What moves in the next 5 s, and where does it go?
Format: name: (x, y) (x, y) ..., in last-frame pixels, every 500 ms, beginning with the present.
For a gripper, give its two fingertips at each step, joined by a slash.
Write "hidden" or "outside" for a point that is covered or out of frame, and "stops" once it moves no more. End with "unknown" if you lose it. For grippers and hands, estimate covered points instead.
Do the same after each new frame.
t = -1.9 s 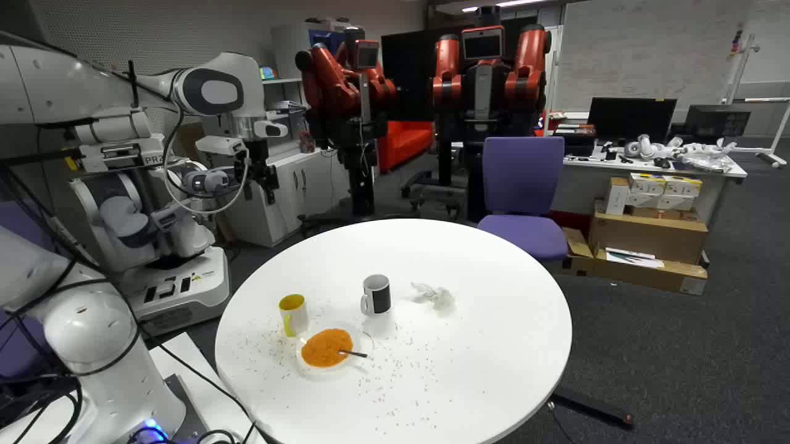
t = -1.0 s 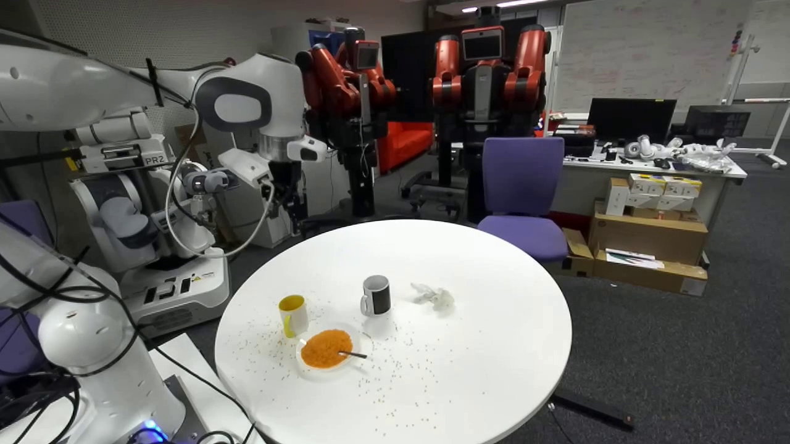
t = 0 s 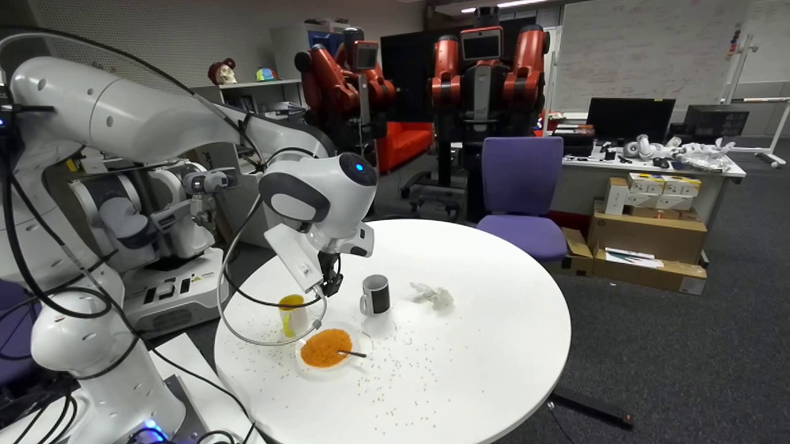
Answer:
gripper: (319, 296)/(298, 268) (318, 296)/(297, 267) (322, 308)/(305, 276) (333, 326)/(314, 294) (346, 338)/(328, 306) (354, 350)/(338, 318) (358, 358)/(343, 327) (367, 363)/(352, 333) (371, 366)/(357, 337) (368, 364)/(354, 335) (365, 361)/(354, 337)

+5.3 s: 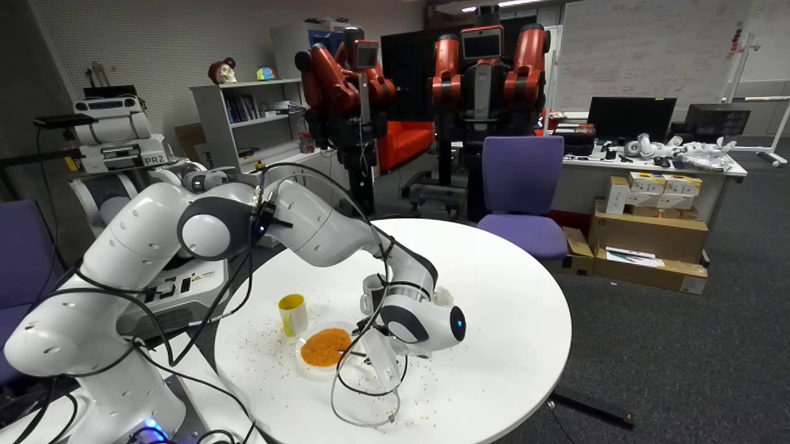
gripper: (365, 362)/(353, 337) (362, 366)/(350, 341) (360, 363)/(349, 340) (362, 368)/(352, 343) (364, 371)/(354, 345) (364, 368)/(353, 341) (362, 364)/(352, 339) (359, 359)/(352, 342) (357, 357)/(352, 345) (355, 354)/(353, 349) (355, 350)/(354, 349)

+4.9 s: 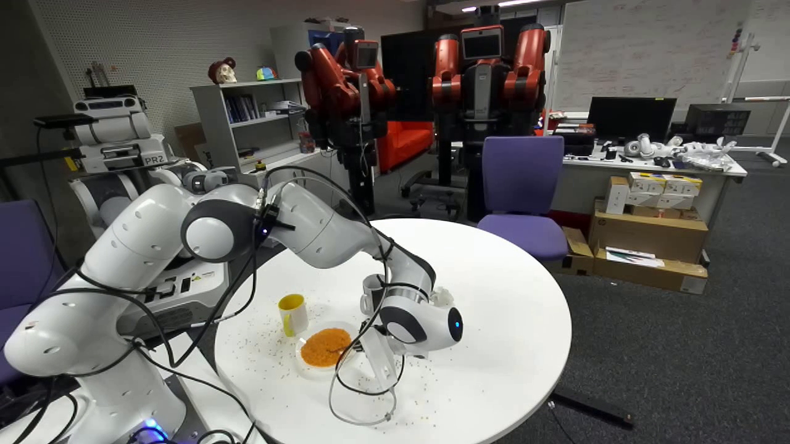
metal spoon with black handle: (346, 349) (347, 347) (348, 346) (350, 340) (353, 332) (353, 332) (353, 333) (355, 335) stops
gripper: (355, 350)/(354, 349) (356, 347)/(356, 346) (358, 344)/(357, 343) (358, 341)/(358, 340) (361, 332)/(360, 331) (360, 332)/(359, 332) (359, 334)/(358, 333) (360, 335)/(360, 334) stops

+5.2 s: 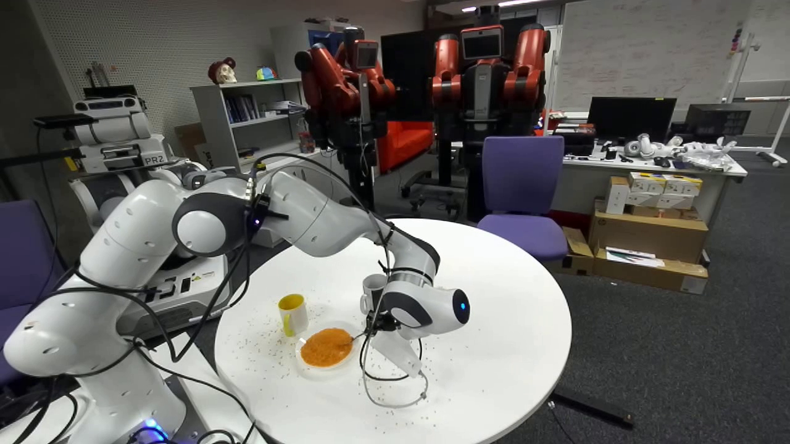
metal spoon with black handle: (359, 337) (360, 338) (356, 337) (349, 335) (341, 334) (340, 332) (341, 328) (341, 320) (335, 306) (331, 300) (327, 295)
gripper: (367, 335)/(366, 335) (368, 338)/(368, 337) (366, 337)/(365, 336) (357, 335)/(356, 334) (347, 334)/(346, 333) (347, 333)/(346, 333) (349, 331)/(348, 330) (349, 322)/(348, 322) (345, 307)/(344, 307) (341, 299)/(340, 298) (337, 296)/(337, 295)

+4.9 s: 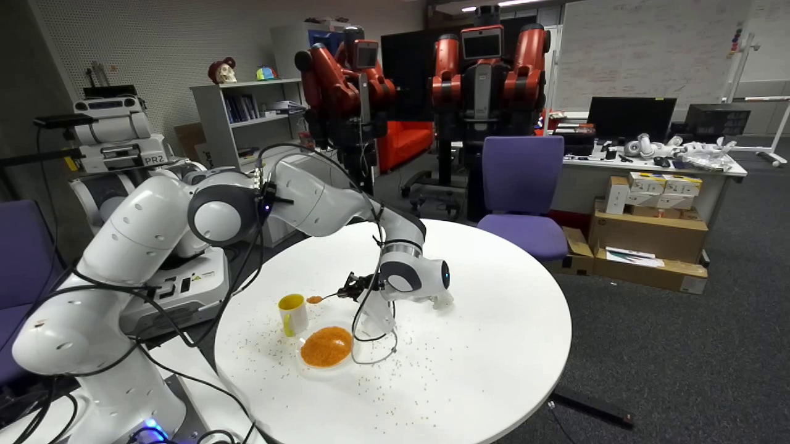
metal spoon with black handle: (328, 296) (323, 291) (318, 290) (314, 289) (311, 289) stops
gripper: (338, 296)/(338, 296) (332, 292)/(332, 291) (328, 287)/(328, 286) (324, 288)/(324, 287) stops

